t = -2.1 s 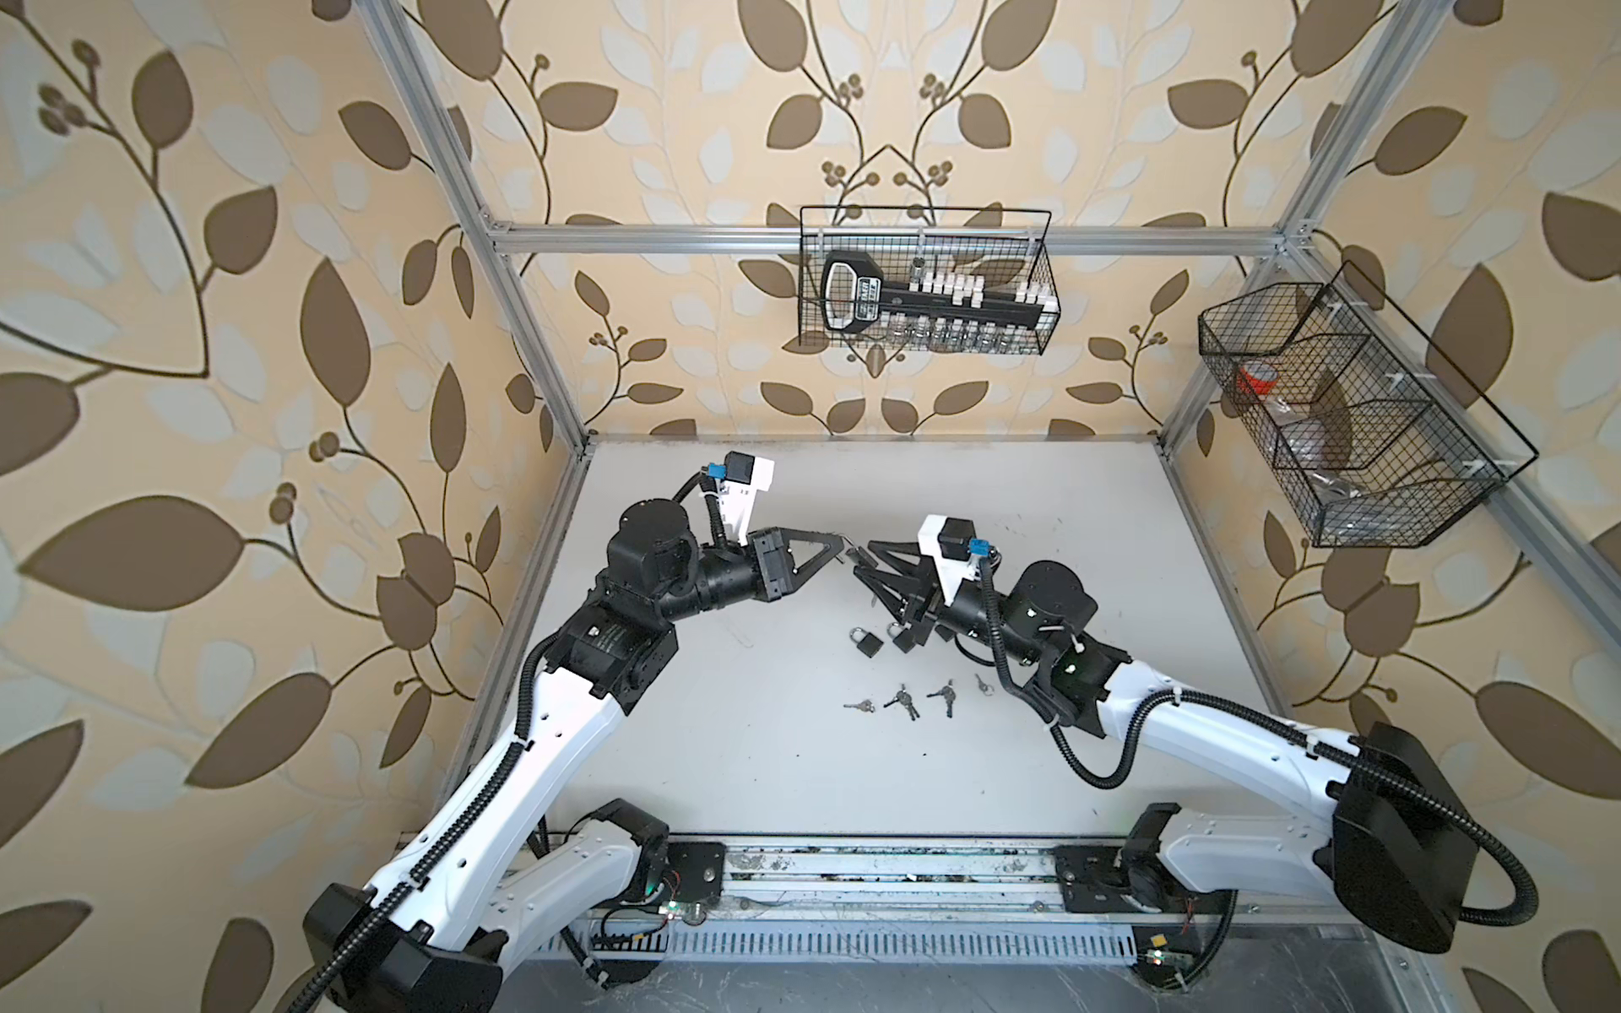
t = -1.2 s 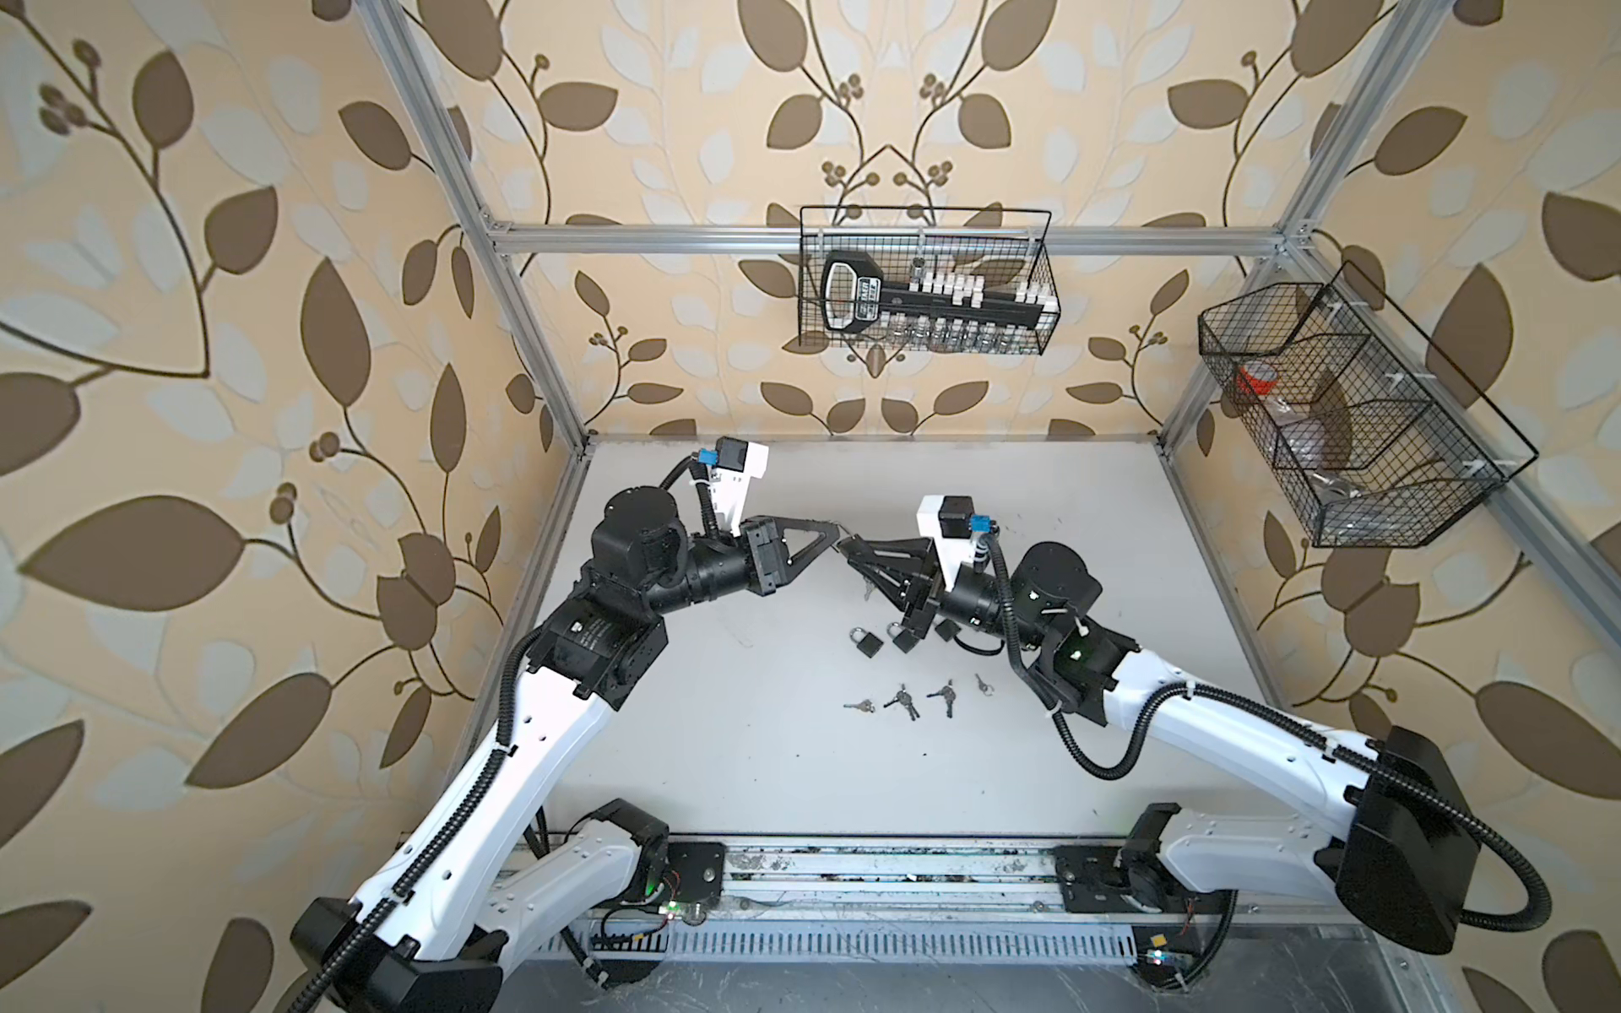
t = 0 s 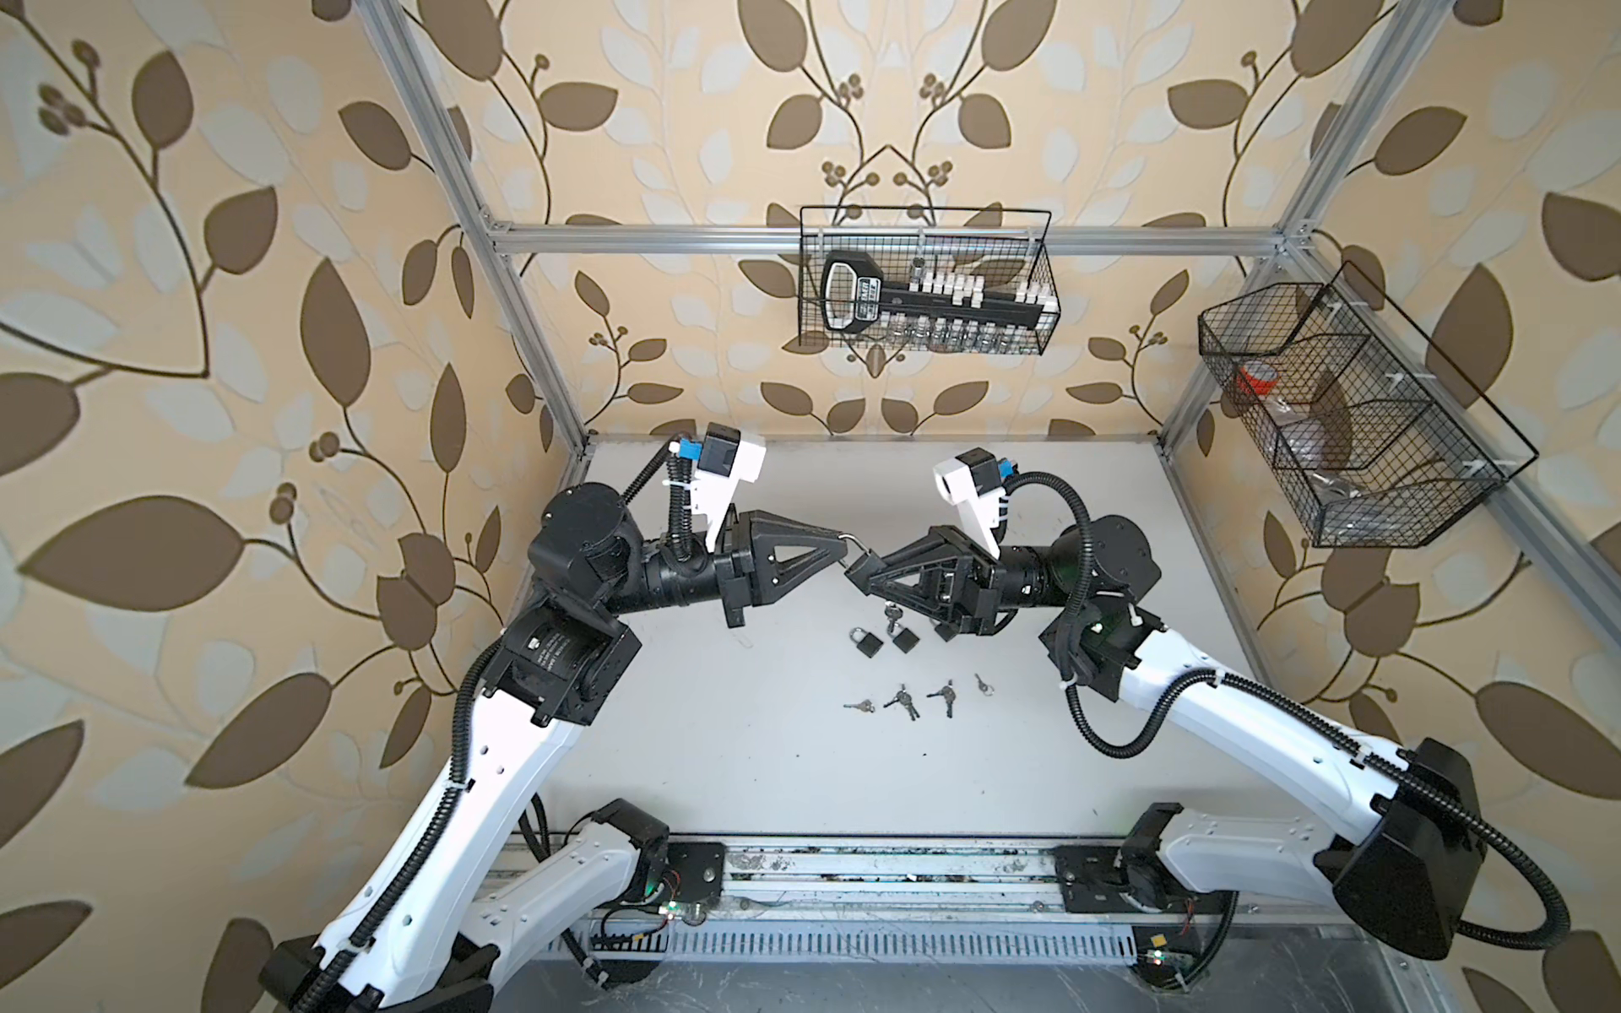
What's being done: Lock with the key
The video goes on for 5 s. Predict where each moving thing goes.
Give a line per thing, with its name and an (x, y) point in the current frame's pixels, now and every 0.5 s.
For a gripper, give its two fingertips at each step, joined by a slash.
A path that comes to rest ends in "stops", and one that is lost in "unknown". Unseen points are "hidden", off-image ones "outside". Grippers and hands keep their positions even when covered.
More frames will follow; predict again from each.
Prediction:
black padlock: (861, 565) (863, 562) (870, 552) (881, 548) (894, 556) (907, 565) (914, 570) (914, 570) (914, 564) stops
silver keys on a ring: (892, 608) (892, 605) (894, 595) (903, 590) (919, 596) (935, 602) (945, 605) (945, 605) (943, 601) stops
left gripper: (846, 537)/(846, 550) (848, 534)/(848, 544) (855, 527)/(855, 537) (864, 526)/(867, 539) (871, 531)/(881, 551) (877, 536)/(896, 563) (888, 544)/(906, 570) (898, 553)/(903, 566) (901, 551)/(902, 561) stops
right gripper: (871, 557)/(859, 582) (873, 554)/(861, 579) (880, 546)/(868, 570) (892, 542)/(879, 565) (904, 550)/(892, 573) (917, 558)/(904, 580) (924, 562)/(912, 585) (924, 562)/(912, 585) (924, 550)/(912, 577) stops

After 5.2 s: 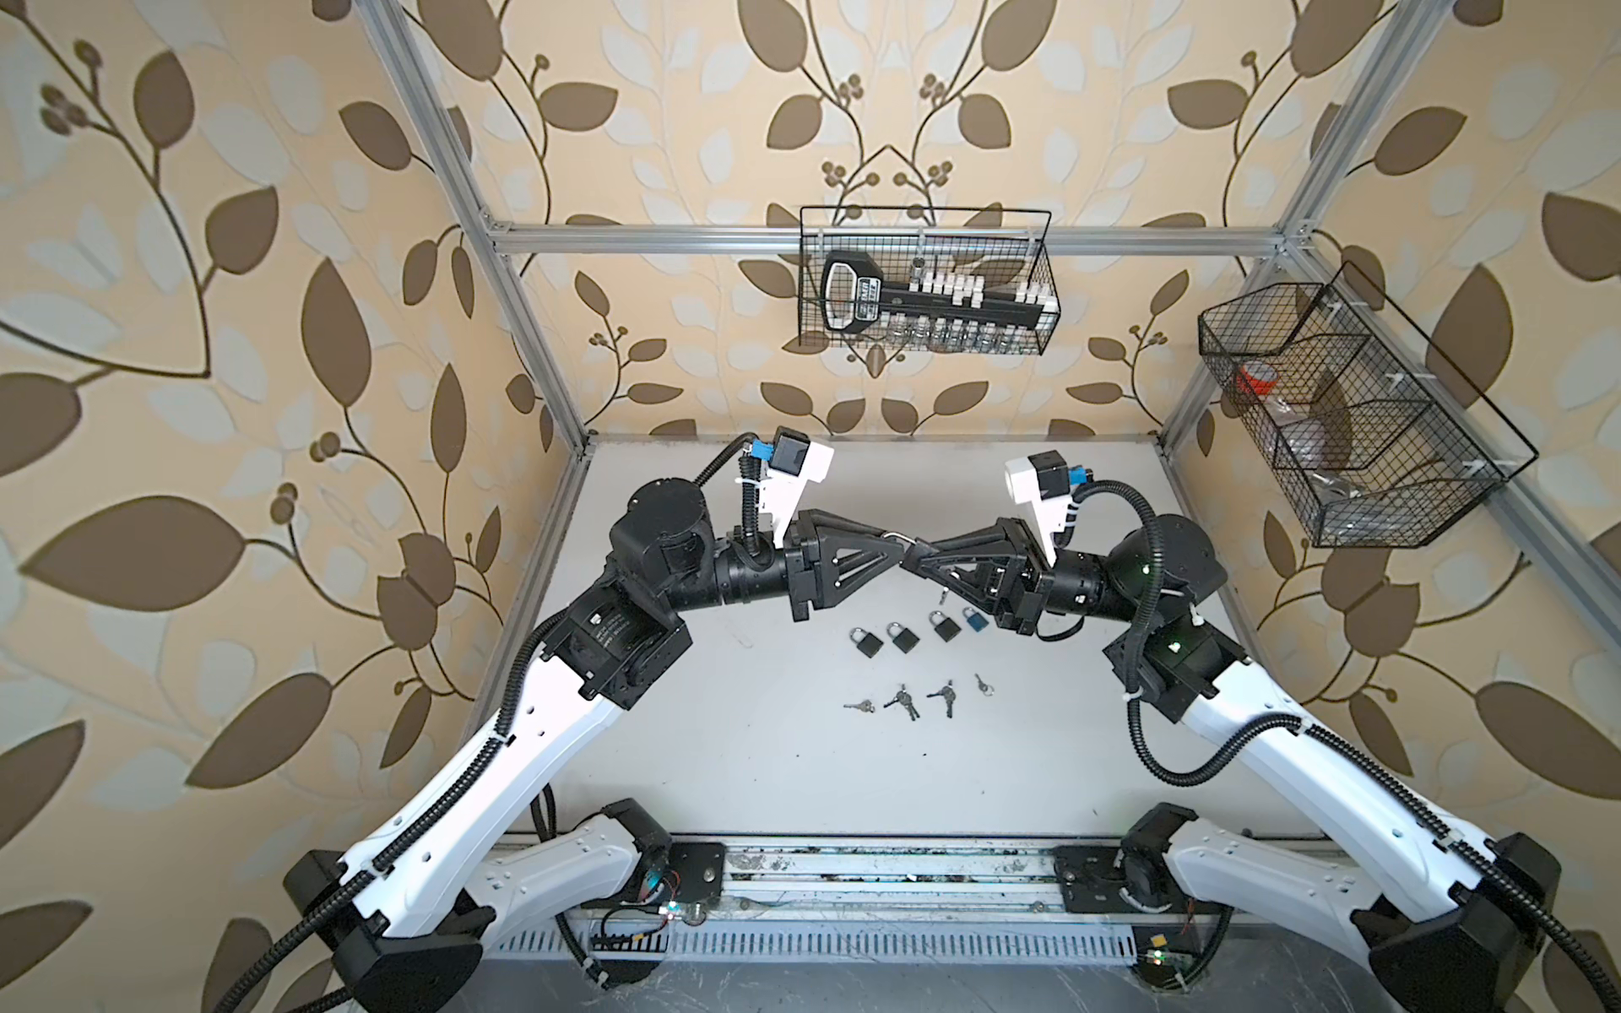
black padlock: (912, 555) (914, 567) (917, 567) (919, 567) (917, 559) (911, 551) (897, 550) (876, 553) stops
silver keys on a ring: (942, 590) (950, 600) (955, 603) (957, 603) (951, 597) (945, 586) (928, 576) (904, 570) stops
left gripper: (899, 537)/(904, 552) (894, 534)/(897, 550) (892, 532)/(899, 550) (897, 539)/(899, 552) (897, 533)/(899, 546) (894, 527)/(896, 539) (880, 528)/(882, 538) (860, 533)/(860, 542) stops
right gripper: (922, 544)/(912, 567) (924, 557)/(914, 580) (927, 557)/(917, 582) (929, 557)/(919, 582) (928, 549)/(917, 574) (921, 541)/(911, 567) (921, 545)/(914, 573) (918, 558)/(910, 592) (897, 555)/(881, 585) (892, 555)/(879, 572) (893, 561)/(885, 568)

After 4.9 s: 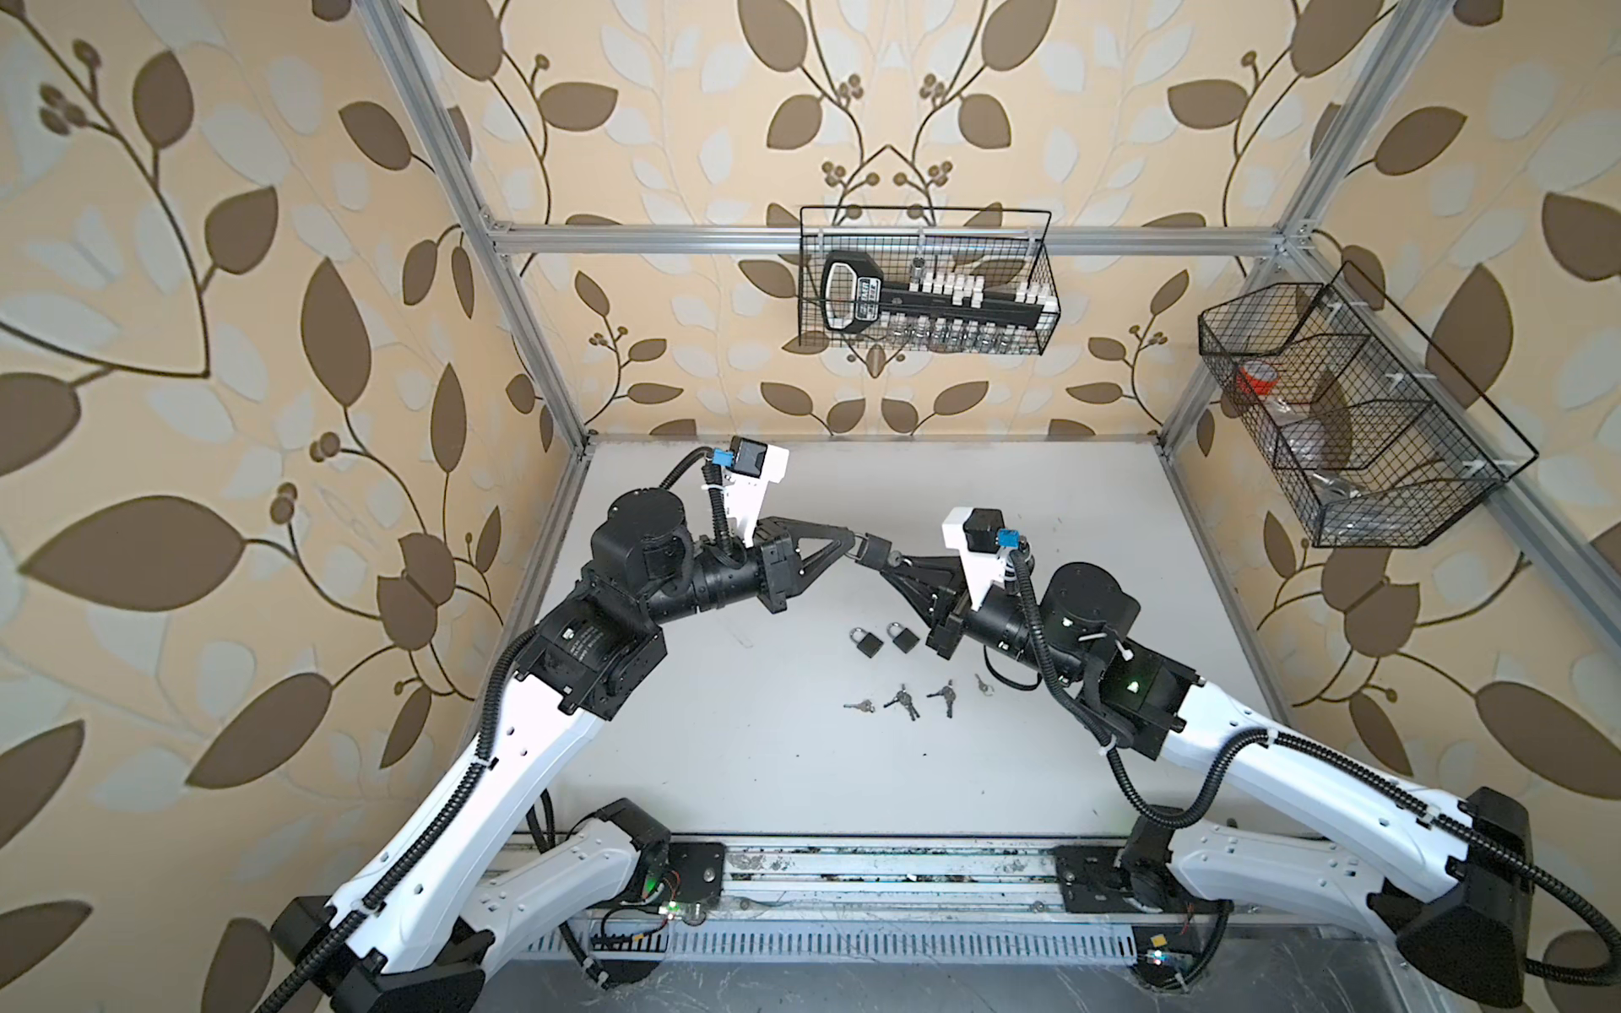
black padlock: (869, 550) (861, 547) (816, 547) (747, 567) (737, 585) (742, 593) (791, 595) (821, 602) (845, 611) (835, 627) (820, 651)
silver keys on a ring: (897, 567) (912, 577) (899, 608) (856, 669) (810, 694) (800, 712) stops
left gripper: (854, 532)/(854, 539) (846, 532)/(846, 539) (808, 534)/(808, 542) (740, 555)/(737, 562) (729, 572)/(727, 580) (734, 580)/(732, 588) (783, 578)/(781, 585) (813, 587)/(811, 594) (834, 595)/(834, 603) (801, 563)/(801, 571) (741, 575)/(741, 585)
right gripper: (889, 557)/(881, 565) (907, 575)/(902, 582) (894, 605)/(892, 613) (848, 661)/(846, 669) (803, 686)/(803, 694) (805, 704)/(805, 714) (822, 660)/(818, 668) (833, 632)/(823, 647) (840, 611)/(826, 634) (833, 627)/(822, 642) (821, 646)/(808, 659)

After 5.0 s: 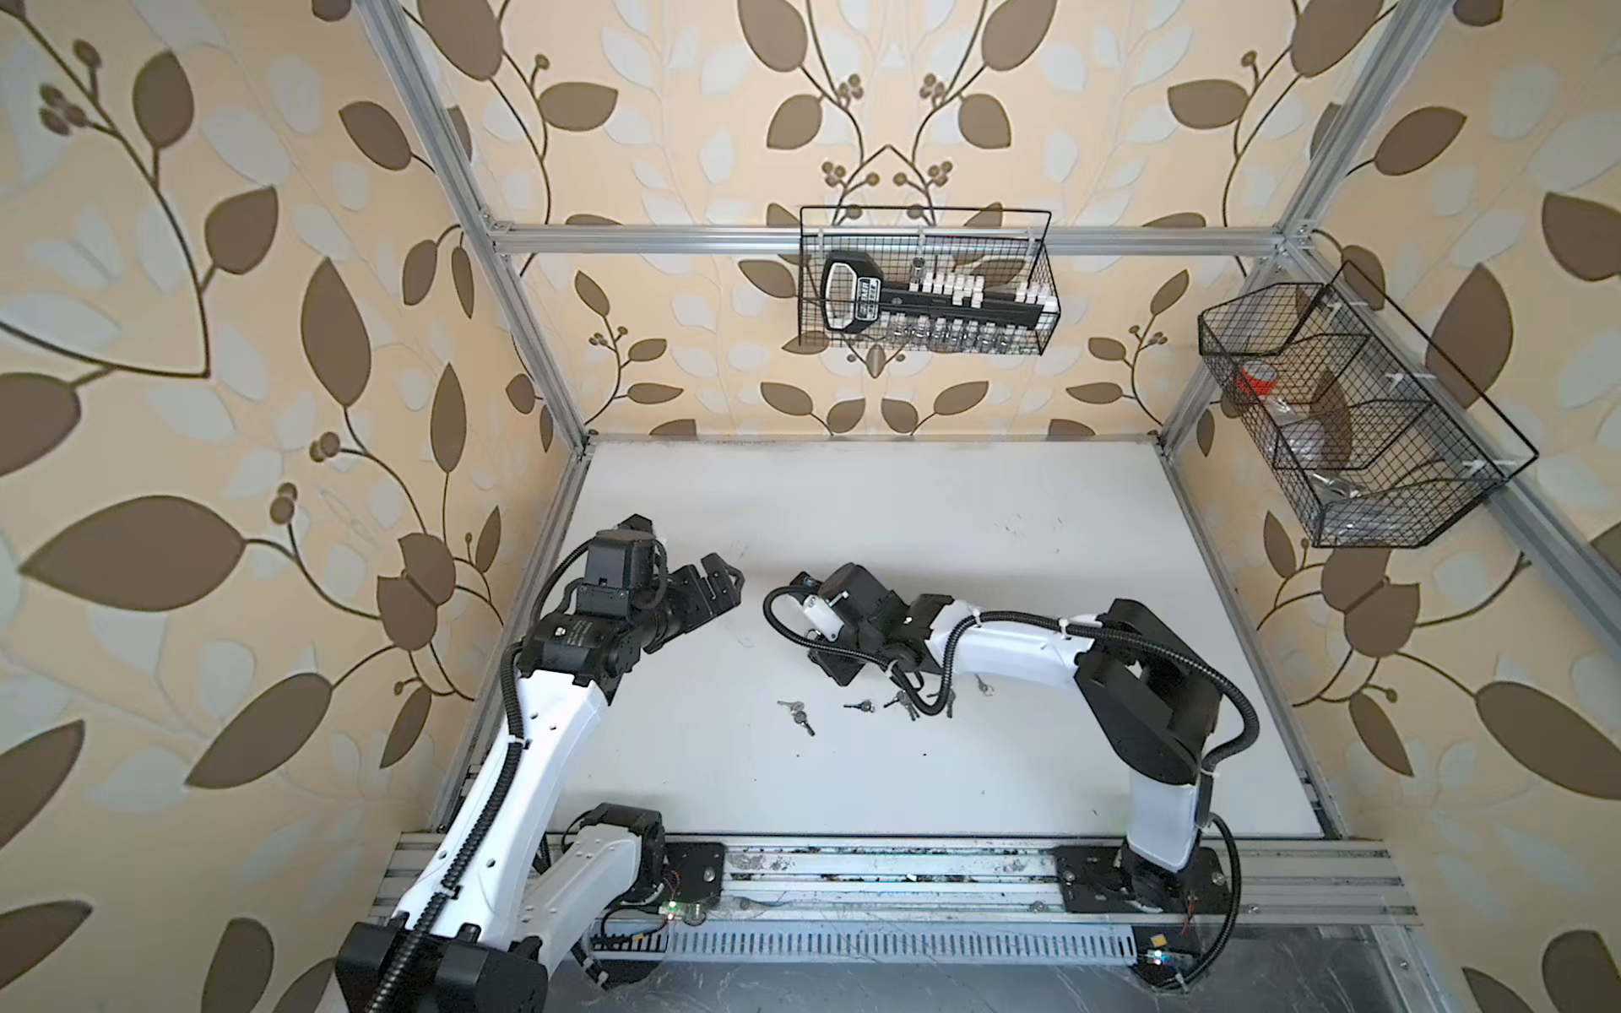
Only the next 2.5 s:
left gripper: (742, 575)/(742, 585) (719, 577)/(728, 596) (692, 588)/(713, 629) (697, 598)/(713, 642) (712, 599)/(722, 641) (712, 590)/(722, 631)
right gripper: (821, 646)/(808, 658) (824, 646)/(808, 663) (857, 616)/(848, 651) (965, 580)/(979, 637) (1056, 598)/(1058, 643) (1056, 580)/(1051, 626)

